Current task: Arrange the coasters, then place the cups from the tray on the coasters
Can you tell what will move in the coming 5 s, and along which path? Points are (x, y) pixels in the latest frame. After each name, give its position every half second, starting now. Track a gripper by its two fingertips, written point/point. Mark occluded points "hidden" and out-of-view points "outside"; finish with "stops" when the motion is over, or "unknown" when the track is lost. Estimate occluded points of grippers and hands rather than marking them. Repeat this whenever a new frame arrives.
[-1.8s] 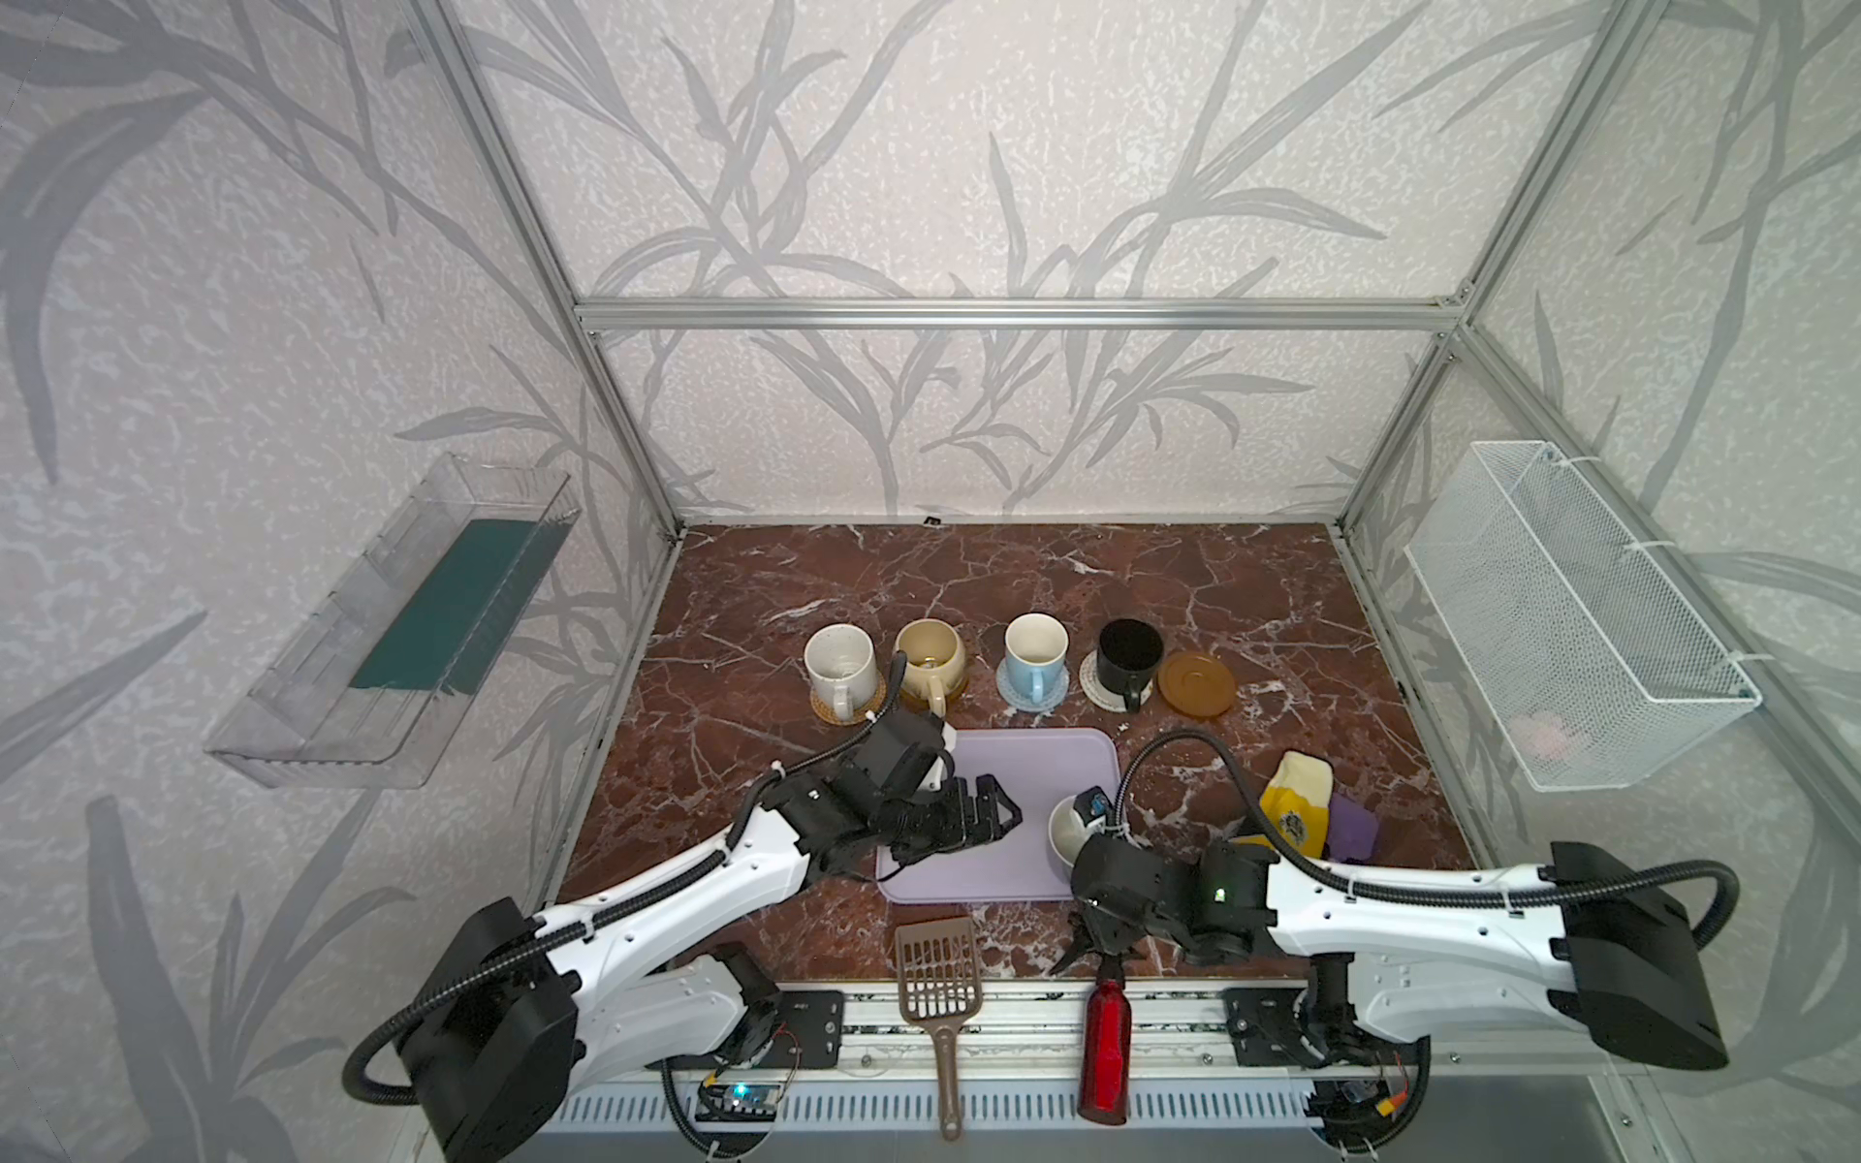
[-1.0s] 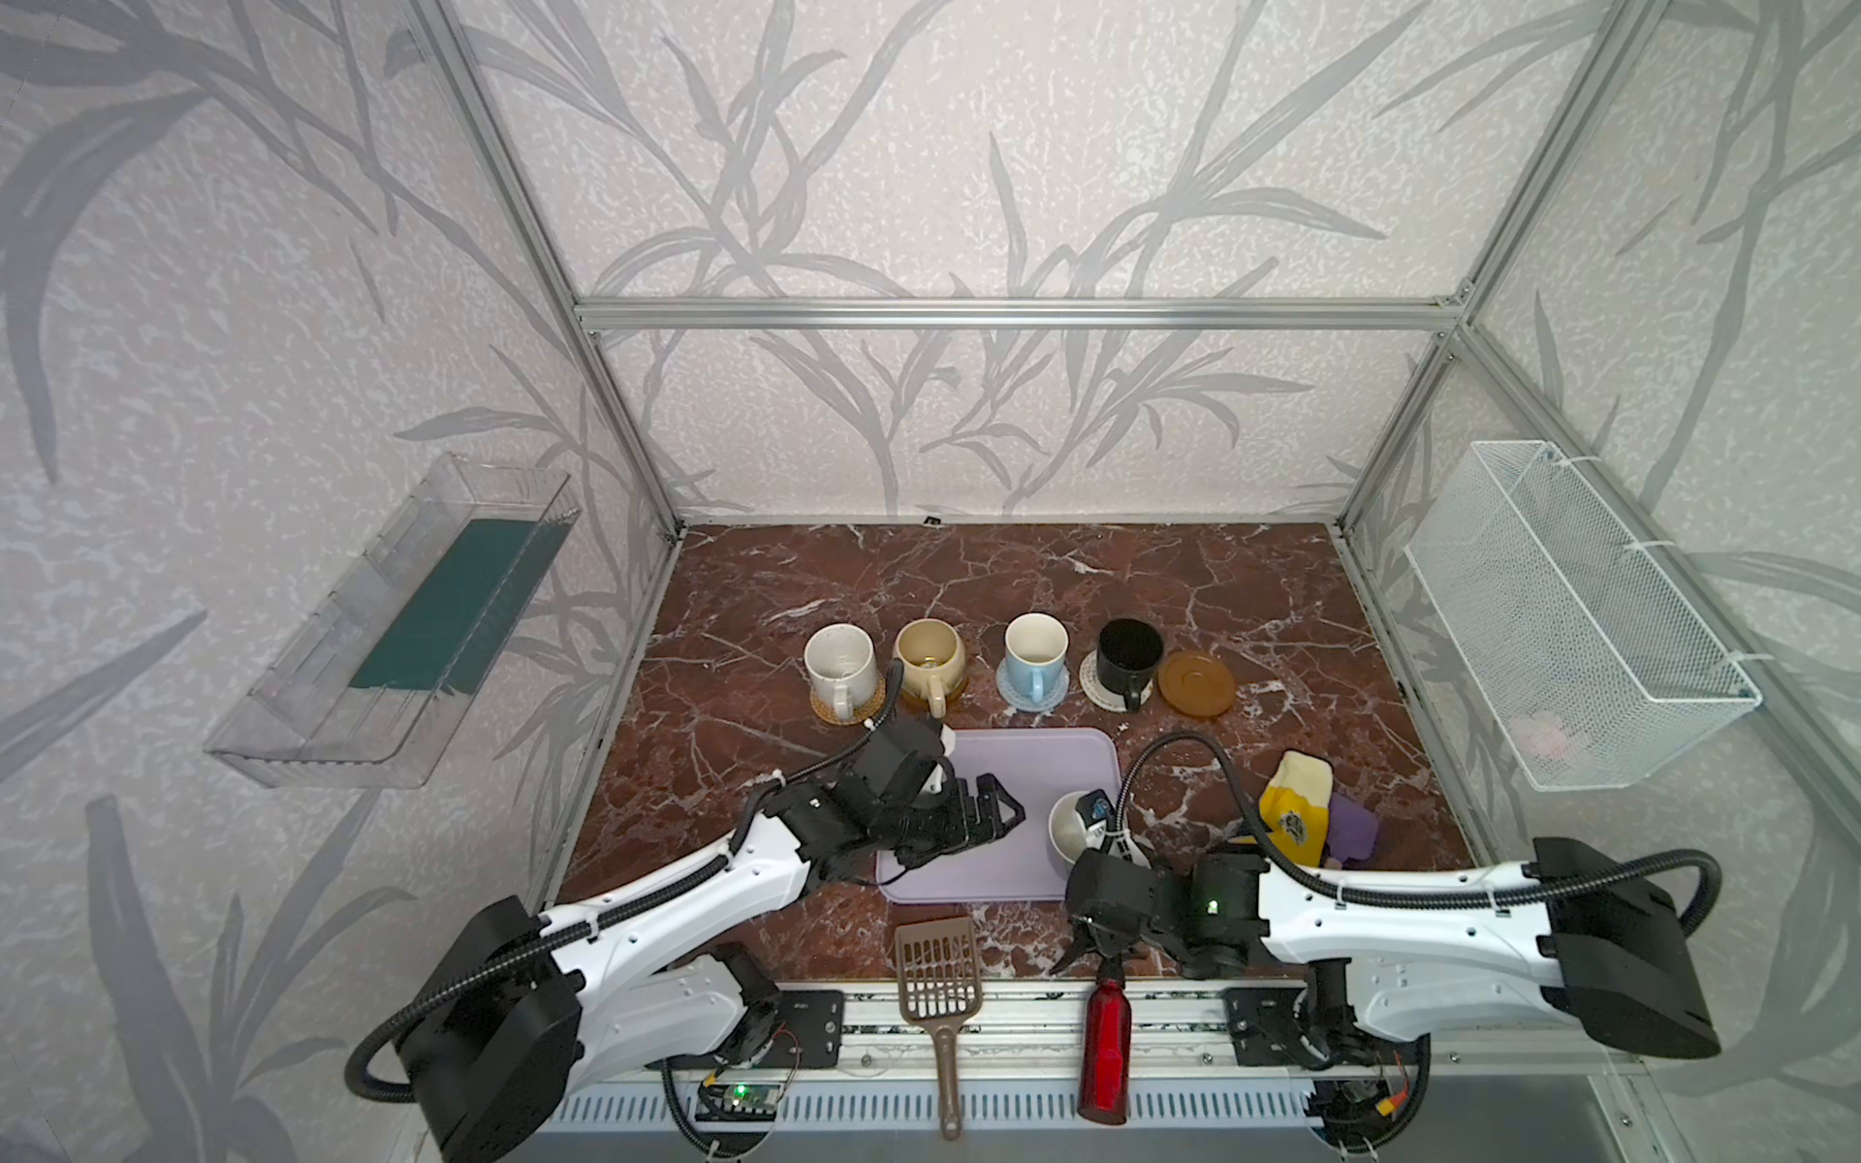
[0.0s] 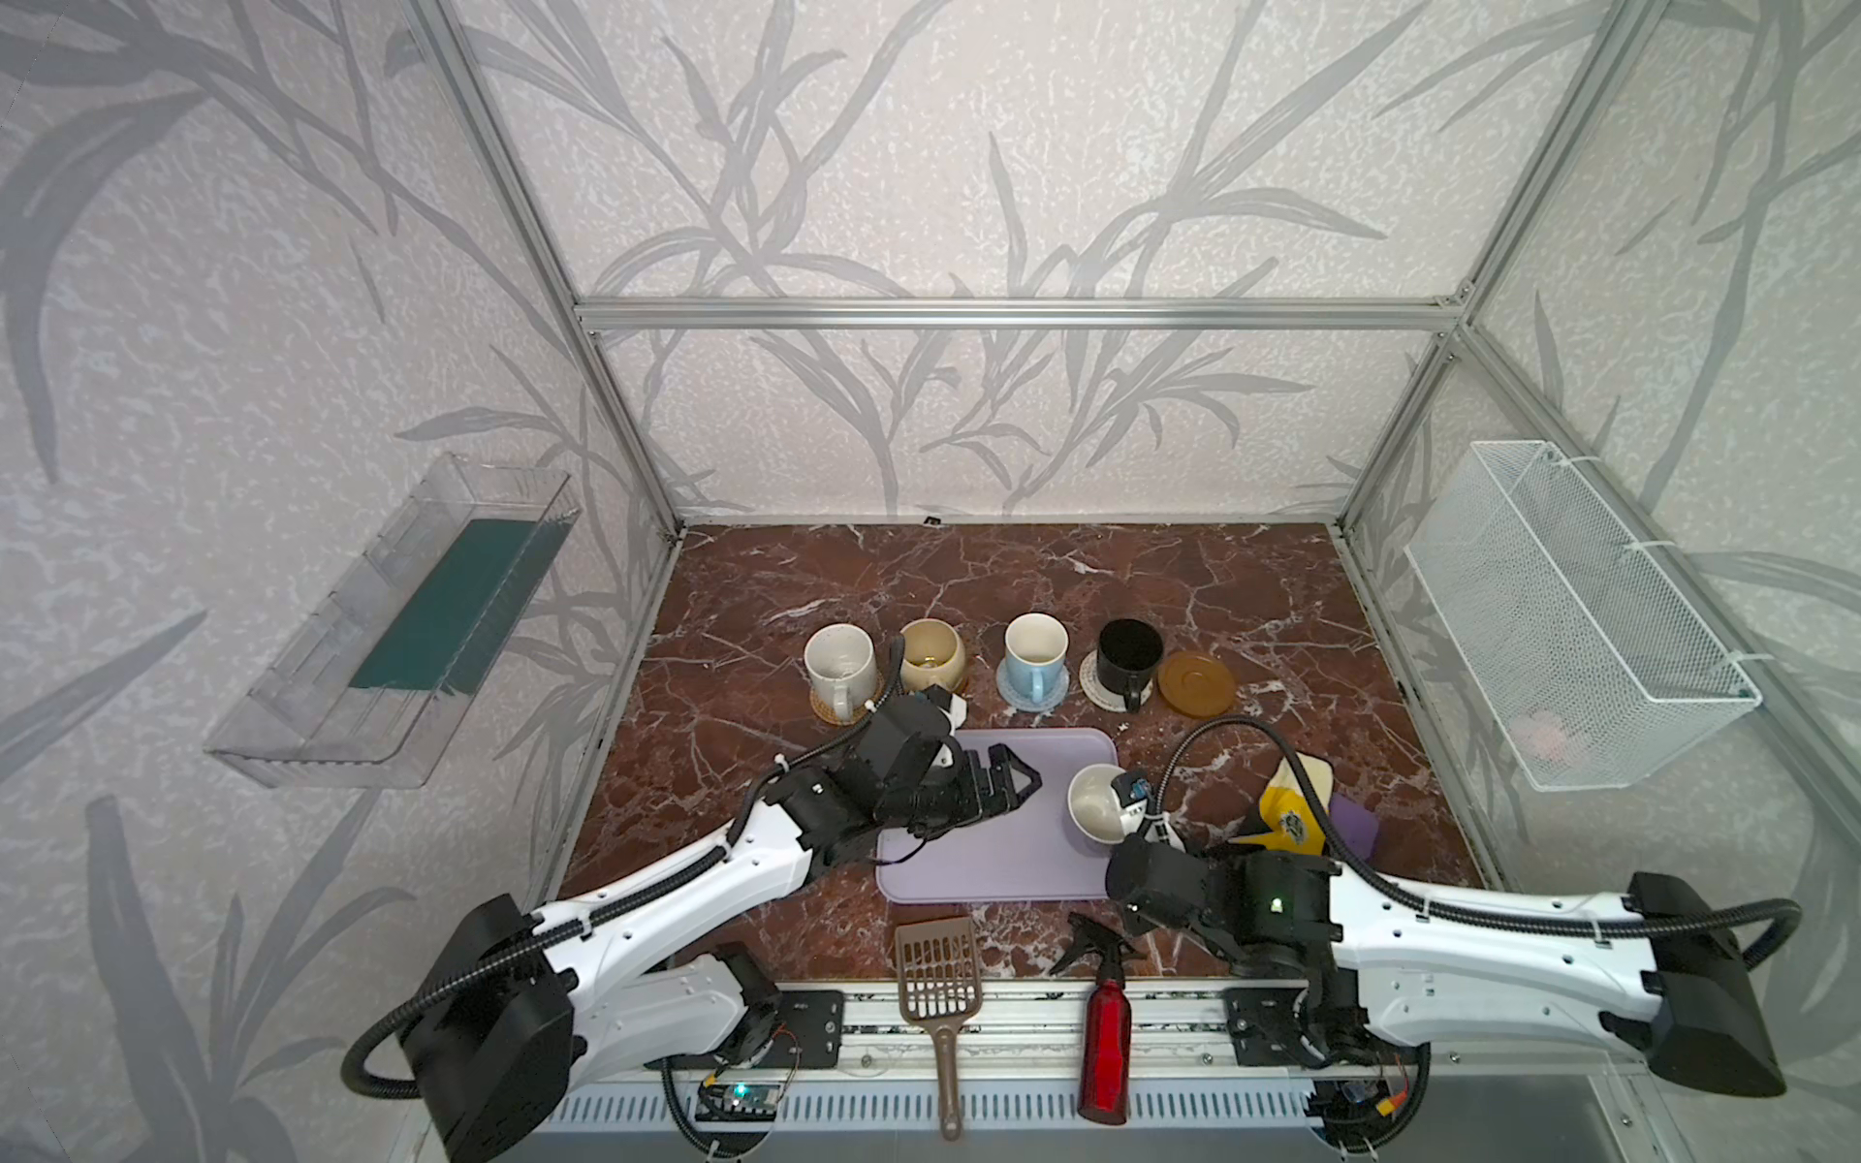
lavender mug with white interior: (1099, 808) (1146, 762) (1171, 727) (1195, 695) (1213, 672) (1215, 651) (1218, 651) (1211, 653) stops
robot's left gripper: (981, 806)/(1040, 783) (1008, 753)/(1065, 729) (1033, 716)/(1091, 691) (1060, 677)/(1119, 653) (1072, 658)/(1135, 636) (1084, 646)/(1150, 628) (1091, 643)/(1157, 627) (1098, 637)/(1165, 620) stops
robot's right gripper: (1115, 860)/(1127, 855) (1157, 815)/(1170, 812) (1184, 778)/(1196, 775) (1203, 741)/(1215, 741) (1216, 715)/(1228, 716) (1216, 692)/(1227, 693) (1219, 691)/(1231, 692) (1212, 684)/(1223, 686) (1206, 695)/(1218, 696) stops

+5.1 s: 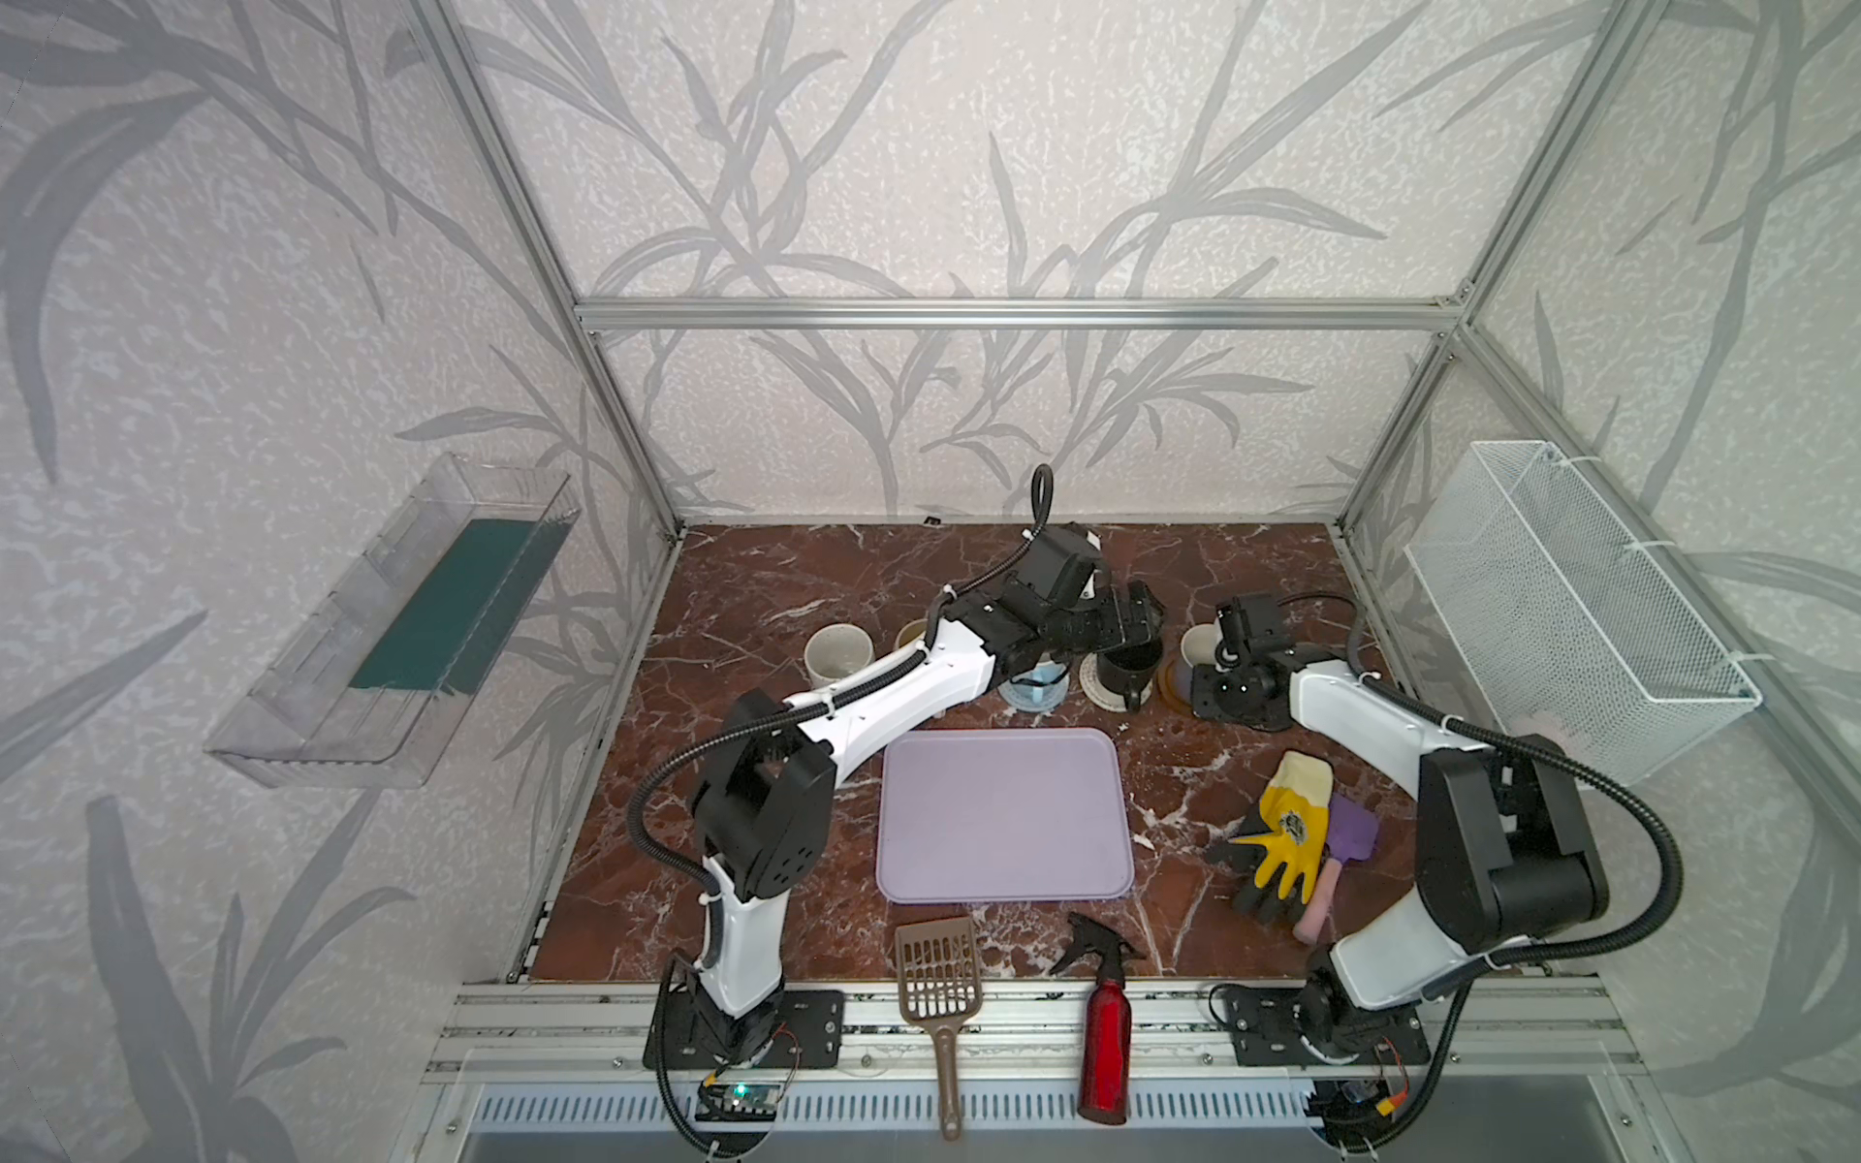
robot's left gripper: (1104, 632)/(1168, 615) (1081, 644)/(1147, 628) (966, 655)/(1041, 654) (798, 710)/(877, 712) (741, 718)/(822, 713) (718, 718)/(797, 706) (720, 705)/(796, 693) (735, 690)/(807, 682) stops
robot's right gripper: (1200, 701)/(1221, 704) (1195, 675)/(1256, 685) (1215, 703)/(1281, 714) (1224, 746)/(1288, 752) (1223, 743)/(1290, 744) (1216, 721)/(1285, 721) (1205, 689)/(1275, 684) (1198, 685)/(1265, 679) stops

